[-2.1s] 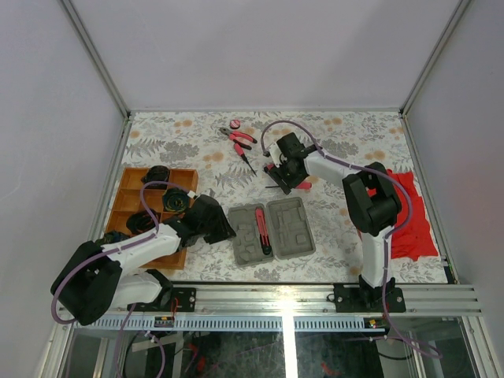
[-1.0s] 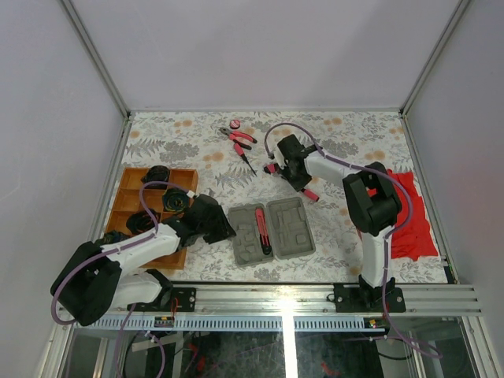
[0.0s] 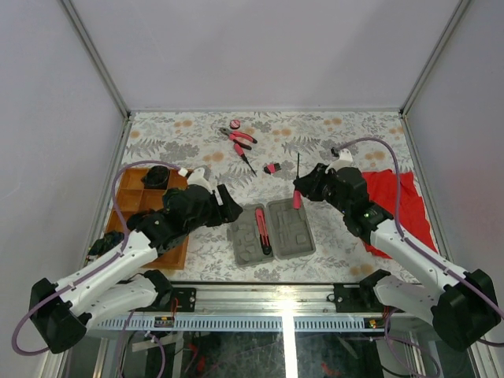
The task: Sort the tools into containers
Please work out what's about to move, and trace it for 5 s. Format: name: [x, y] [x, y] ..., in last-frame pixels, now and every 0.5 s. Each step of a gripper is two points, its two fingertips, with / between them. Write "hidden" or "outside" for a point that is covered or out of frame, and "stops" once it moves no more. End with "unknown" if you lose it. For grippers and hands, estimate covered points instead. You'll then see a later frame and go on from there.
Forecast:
pink-handled screwdriver: [297, 184] [276, 196] [269, 192] [267, 191] [265, 192] [260, 192] [258, 197] [260, 200] [261, 201] [263, 205] [271, 211]
robot's left gripper: [222, 212]/[240, 208] [243, 213]/[260, 214] [255, 216]/[268, 218] [260, 214]/[269, 215] [263, 214]/[267, 214] [255, 214]/[259, 215] [252, 218]/[256, 219] [252, 223]/[257, 224] [252, 224]/[257, 225] [253, 226]/[257, 227] [258, 229]/[262, 232]
robot's right gripper: [295, 181]/[298, 181] [274, 192]/[276, 193] [267, 185]/[268, 186] [266, 188]/[266, 189] [265, 189]/[265, 191] [273, 194]/[278, 197] [293, 195]/[308, 191] [294, 199]/[311, 188] [293, 203]/[309, 187] [278, 226]/[286, 204] [278, 236]/[278, 215]

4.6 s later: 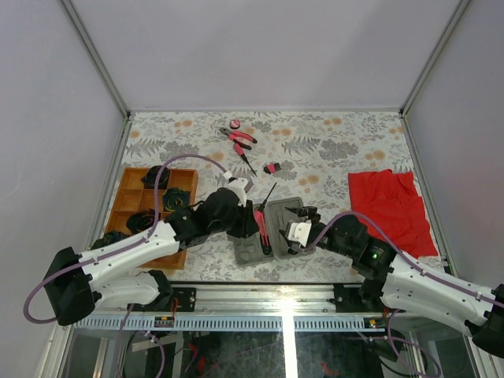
pink-handled screwdriver: [263, 206] [274, 213] [273, 230] [270, 222] [274, 220] [274, 221] [271, 224] [271, 227] [271, 227] [270, 229] [279, 226]
robot's left gripper: [253, 226]/[258, 227] [259, 232]/[263, 235] [265, 247]/[268, 250] [259, 234]/[269, 242] [242, 209]/[262, 220] [244, 204]/[265, 213] [251, 206]/[265, 211] [257, 208]/[261, 210] [259, 209]/[262, 210] [260, 211]/[264, 212] [234, 192]/[248, 192]
robot's right gripper: [279, 229]/[285, 208] [276, 238]/[276, 217] [273, 241]/[271, 232] [275, 236]/[274, 229] [275, 223]/[278, 217] [259, 219]/[262, 213] [255, 223]/[258, 218] [256, 223]/[258, 217] [256, 227]/[263, 212] [257, 222]/[260, 216] [268, 212]/[273, 209]

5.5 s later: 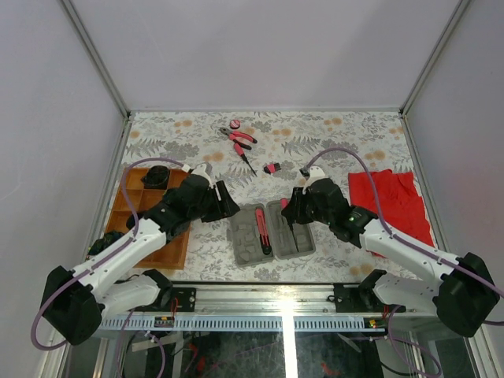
pink-handled screwdriver: [290, 223] [291, 222] [293, 222] [293, 222] [288, 222] [283, 223] [278, 225] stops
robot's left gripper: [222, 211]/[237, 207] [223, 223]/[237, 220] [228, 229]/[234, 228] [231, 231]/[231, 230] [229, 236]/[230, 235] stops
robot's right gripper: [283, 211]/[288, 211] [287, 211]/[291, 210] [287, 210]/[291, 210] [288, 210]/[293, 209] [289, 209]/[294, 209] [278, 214]/[283, 213] [271, 217]/[276, 216] [267, 215]/[275, 214] [271, 213]/[276, 212] [273, 216]/[276, 215] [272, 218]/[275, 217]

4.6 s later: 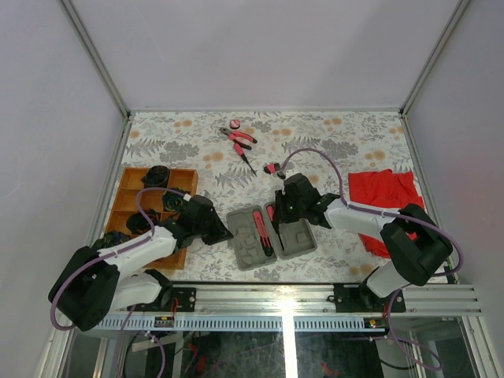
robot's left gripper: [231, 236]/[232, 235] [232, 235]/[233, 235] [233, 234]/[233, 234] [233, 234]/[234, 234] [235, 233]/[235, 232] [234, 232]/[235, 232] [228, 229]/[233, 228] [217, 220]/[229, 216] [202, 217]/[218, 211] [198, 217]/[215, 212] [197, 219]/[214, 213]
robot's right gripper: [273, 218]/[277, 217] [272, 218]/[276, 217] [274, 219]/[277, 218] [275, 219]/[277, 218] [274, 217]/[276, 216] [275, 218]/[276, 218] [272, 216]/[281, 213] [260, 187]/[276, 182] [242, 166]/[256, 159] [238, 157]/[250, 151] [242, 158]/[246, 155]

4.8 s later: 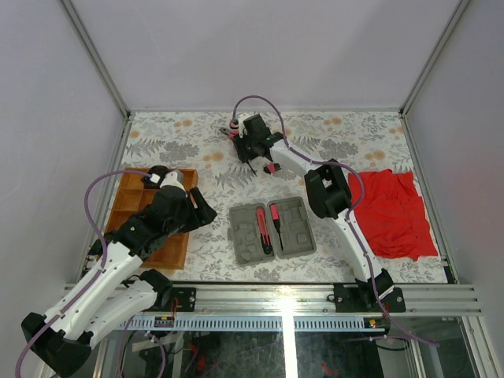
pink-handled screwdriver: [244, 158] [246, 161] [246, 159] [247, 164] [252, 188] [253, 203] [251, 211] [250, 207] [250, 205] [250, 207] [244, 206]
robot's left gripper: [198, 218]/[214, 212] [197, 218]/[214, 213] [196, 218]/[213, 212] [194, 216]/[211, 209] [196, 213]/[214, 206] [205, 211]/[223, 206] [222, 214]/[238, 213] [229, 220]/[243, 220] [233, 221]/[243, 222] [237, 222]/[240, 222] [236, 220]/[239, 220]
robot's right gripper: [240, 158]/[248, 154] [244, 162]/[246, 160] [243, 162]/[246, 161] [244, 163]/[246, 160] [245, 187]/[246, 183] [248, 206]/[247, 202] [245, 215]/[244, 211] [242, 209]/[240, 206] [241, 212]/[239, 208] [241, 213]/[239, 209] [246, 219]/[239, 202]

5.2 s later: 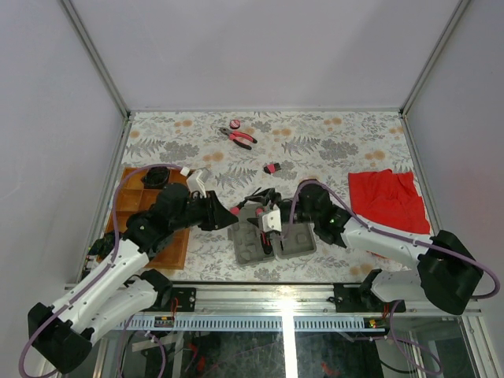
pink-handled screwdriver: [242, 205] [234, 193] [229, 187] [228, 183] [229, 181] [230, 181] [231, 181] [237, 191] [240, 203] [235, 214] [233, 215]
robot's left gripper: [234, 218]/[238, 218] [226, 210]/[230, 210] [223, 204]/[227, 204] [223, 200]/[227, 200] [225, 197]/[229, 197] [227, 198]/[231, 199] [229, 200]/[232, 200] [225, 201]/[235, 203] [224, 199]/[235, 200] [230, 197]/[235, 196] [233, 195]/[233, 195]
robot's right gripper: [247, 219]/[245, 198] [250, 193]/[265, 178] [245, 190]/[266, 182] [243, 184]/[260, 186] [243, 174]/[251, 182] [225, 177]/[230, 182] [223, 180]/[224, 181] [232, 181]/[234, 182] [233, 204]/[235, 203] [226, 218]/[228, 216] [225, 217]/[229, 213]

